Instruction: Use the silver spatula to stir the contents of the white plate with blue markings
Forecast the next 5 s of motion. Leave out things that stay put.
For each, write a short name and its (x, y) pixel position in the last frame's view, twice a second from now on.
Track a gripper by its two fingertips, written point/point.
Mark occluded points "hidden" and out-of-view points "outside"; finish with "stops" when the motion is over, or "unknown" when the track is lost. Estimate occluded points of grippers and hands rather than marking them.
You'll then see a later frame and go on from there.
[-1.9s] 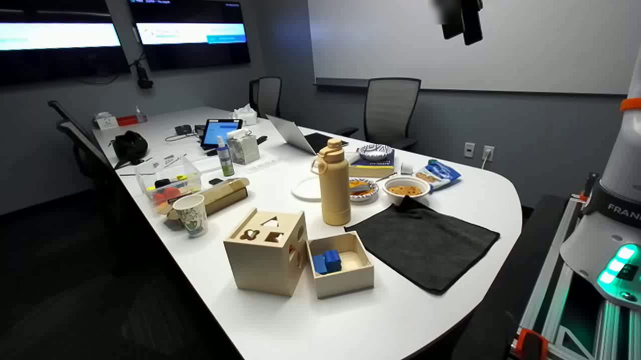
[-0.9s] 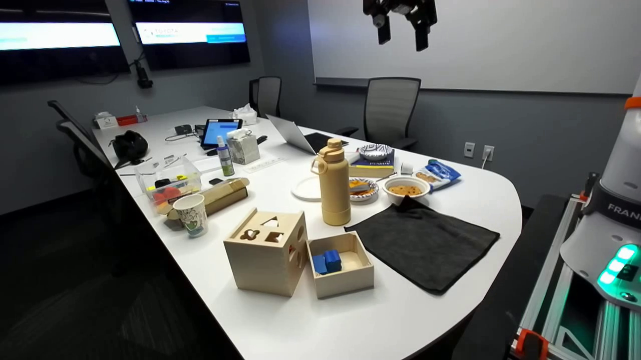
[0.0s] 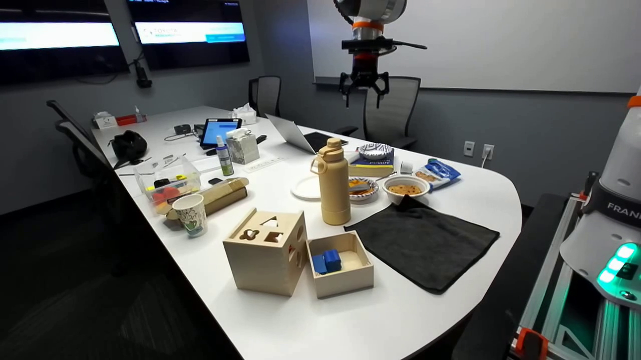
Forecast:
gripper: (378, 110)/(350, 110) (391, 136)/(367, 138) (398, 153)/(375, 156) (399, 157)/(377, 160) (399, 160)/(379, 165) (394, 164)/(380, 169) (396, 166)/(385, 171) (400, 167)/(391, 173) (397, 168)/(390, 174) (399, 169)/(393, 176) (398, 174)/(393, 180)

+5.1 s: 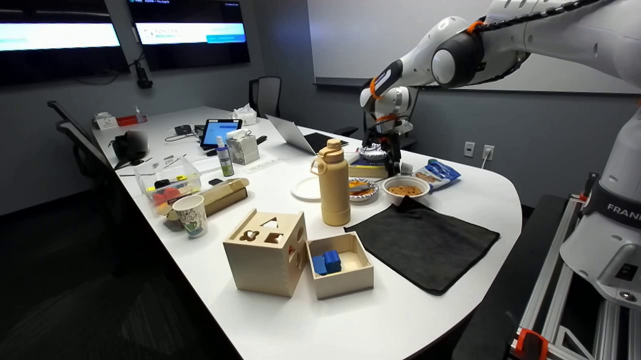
silver spatula: (372, 183) (372, 183) (372, 184) (371, 184) (370, 181) (368, 178) (366, 174) (365, 171) (366, 170) stops
gripper: (399, 174)/(393, 180) (399, 175)/(395, 179) (397, 177)/(395, 180) (397, 176)/(395, 178) (396, 176)/(396, 176) (396, 176)/(395, 176) (393, 166)/(392, 166) (386, 161)/(386, 161) (389, 156)/(389, 156) (395, 152)/(395, 152) (396, 153)/(396, 153)

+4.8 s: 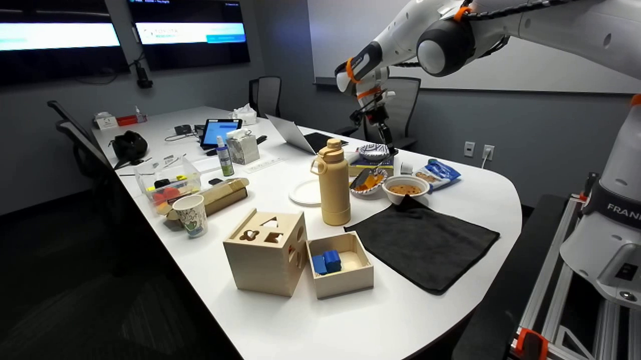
silver spatula: (370, 172) (373, 167) (376, 162) (377, 161) (378, 162) (379, 162) (386, 166) stops
gripper: (394, 153)/(394, 153) (397, 152)/(397, 152) (400, 143)/(400, 143) (397, 143)/(397, 143) (398, 143)/(398, 143) (402, 143)/(402, 143) (409, 145)/(409, 145) stops

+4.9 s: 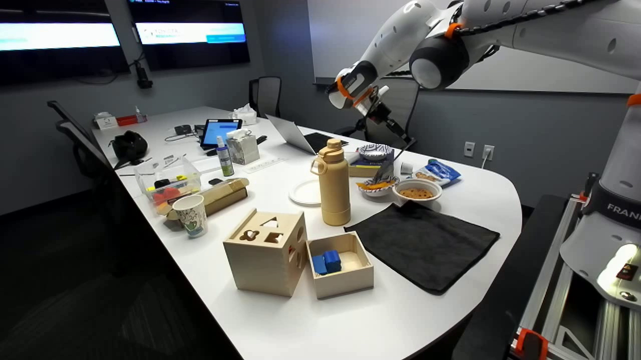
silver spatula: (390, 165) (392, 168) (393, 172) (391, 172) (391, 172) (391, 175) (388, 176) (385, 176) (382, 176) (388, 172) (391, 174)
gripper: (411, 141)/(410, 141) (411, 144)/(411, 144) (412, 148)/(412, 148) (410, 148)/(409, 148) (410, 149)/(410, 149) (409, 152)/(409, 153) (405, 153)/(405, 154) (401, 156)/(401, 156) (400, 153)/(400, 153) (406, 145)/(406, 145) (408, 147)/(408, 148)

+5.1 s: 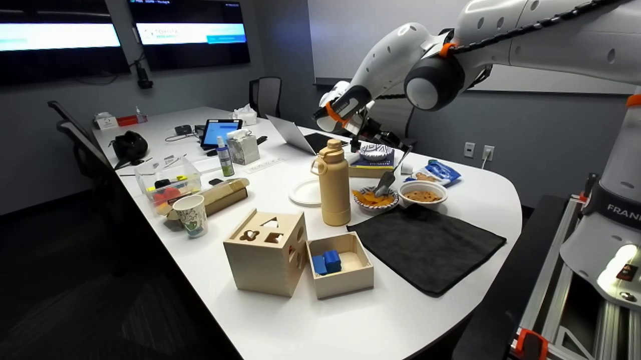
silver spatula: (392, 175) (384, 179) (385, 176) (389, 179) (393, 182) (387, 186) (386, 183) (383, 184) stops
gripper: (408, 149)/(408, 149) (401, 155)/(401, 155) (403, 153)/(403, 153) (409, 151)/(409, 151) (410, 156)/(410, 156) (405, 160)/(405, 160) (405, 159)/(405, 159) (405, 163)/(405, 163) (406, 165)/(405, 165) (410, 168)/(410, 168) (410, 173)/(410, 174)

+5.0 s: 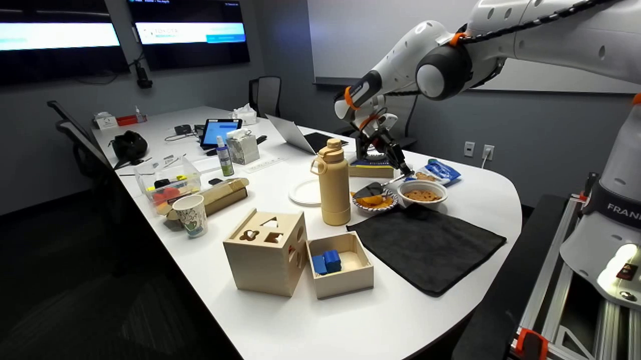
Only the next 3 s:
silver spatula: (381, 186) (380, 184) (379, 181) (379, 179) (384, 174) (391, 174) (395, 176)
gripper: (410, 173)/(410, 174) (408, 176)/(408, 176) (408, 176)/(408, 177) (411, 174)/(411, 175) (417, 169)/(417, 170) (427, 167)/(427, 167) (430, 168)/(430, 168)

